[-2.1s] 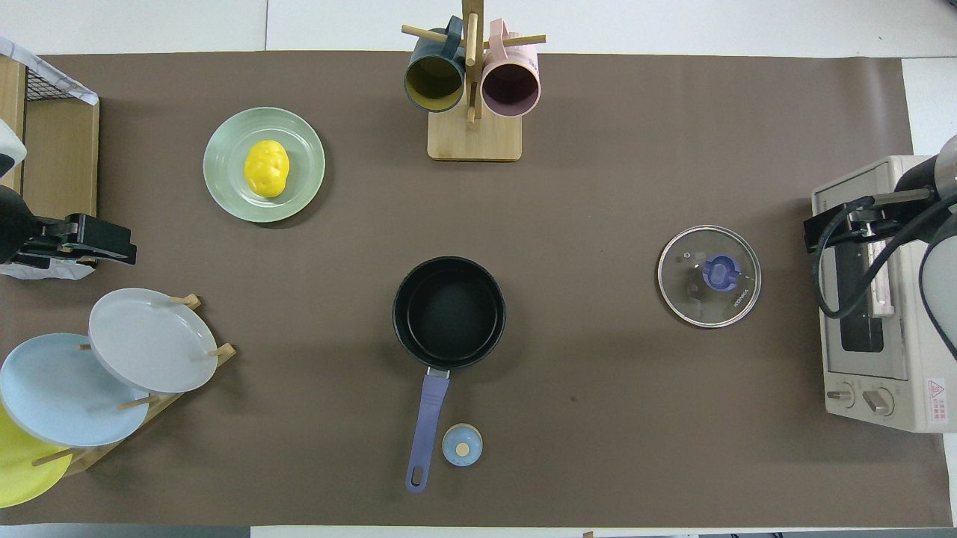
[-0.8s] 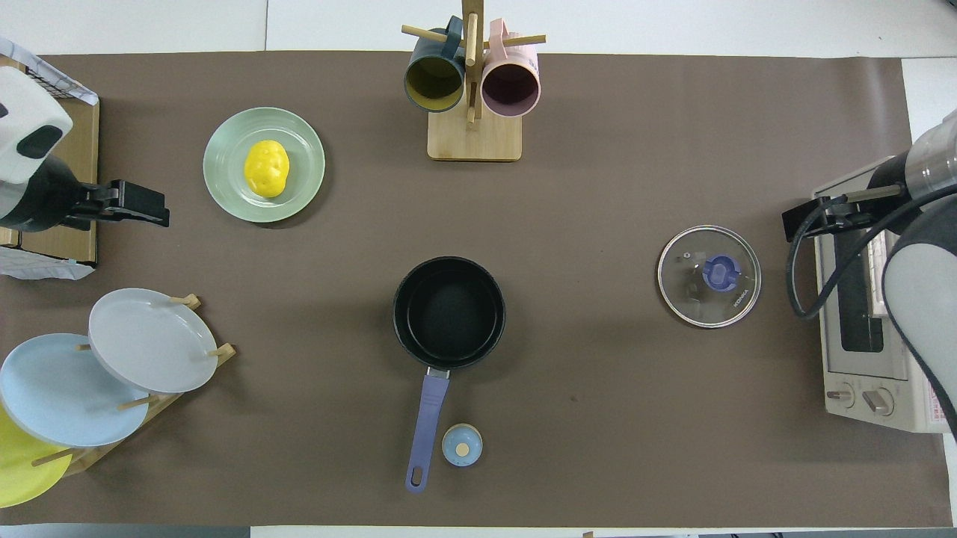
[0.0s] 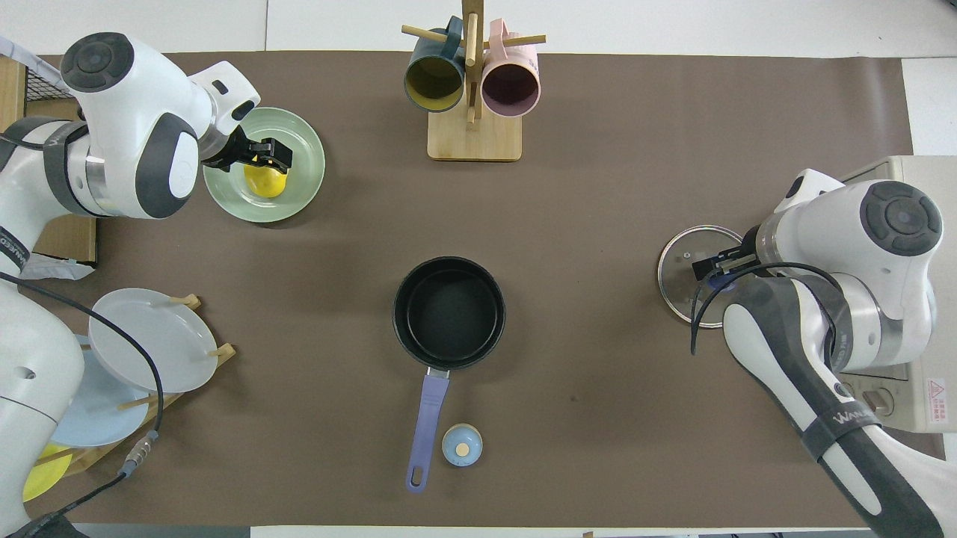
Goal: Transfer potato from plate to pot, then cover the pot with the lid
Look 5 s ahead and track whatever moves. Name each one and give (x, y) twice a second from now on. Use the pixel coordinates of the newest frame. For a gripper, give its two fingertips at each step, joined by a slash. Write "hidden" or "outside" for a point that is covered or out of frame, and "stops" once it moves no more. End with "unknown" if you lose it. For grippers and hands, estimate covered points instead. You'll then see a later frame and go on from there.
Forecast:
yellow potato: (266, 169) (266, 169) (265, 169) (260, 172) (268, 163) (354, 200) (428, 260) (444, 305) (450, 324) stops
glass lid with blue knob: (709, 276) (709, 276) (709, 276) (709, 276) (715, 270) (734, 251) (748, 238) (754, 235) (755, 235) (755, 235) (706, 240)
robot's left gripper: (284, 167)/(232, 165) (284, 158)/(233, 157) (285, 153)/(234, 151) (276, 154)/(245, 153) (278, 140)/(244, 144) (390, 184)/(351, 193) (457, 266)/(421, 271) (461, 292)/(427, 296) (465, 308)/(432, 312) (467, 310)/(431, 313) (447, 278)/(387, 286)
robot's right gripper: (758, 249)/(704, 266) (752, 256)/(699, 274) (747, 264)/(696, 282) (742, 268)/(698, 283) (739, 267)/(704, 279) (766, 233)/(725, 249) (801, 217)/(751, 238) stops

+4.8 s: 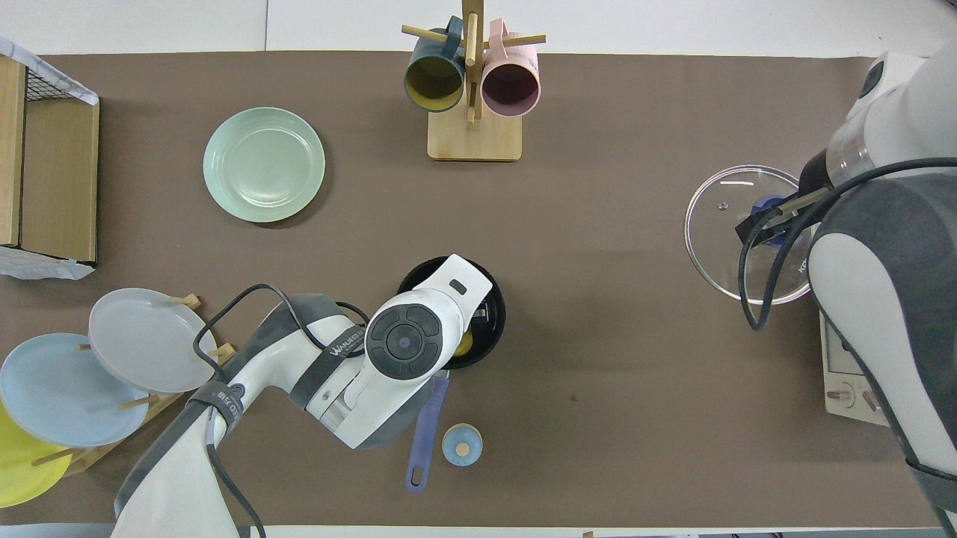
glass lid with blue knob: (755, 235) (655, 246) (538, 276) (467, 302) hidden hidden hidden hidden (447, 311) stops
robot's left gripper: (470, 301)/(416, 307) (355, 229)/(285, 238) (153, 215)/(79, 215) (150, 229)/(76, 228) (122, 255)/(40, 253) (111, 252)/(30, 250) stops
robot's right gripper: (797, 218)/(748, 238) (753, 220)/(703, 237) (550, 268)/(503, 275) (488, 306)/(445, 310) (471, 313)/(431, 317) (470, 312)/(429, 316) (470, 311)/(427, 315) (475, 308)/(416, 314) (557, 259)/(489, 265) (799, 216)/(719, 228) (851, 225)/(770, 230)

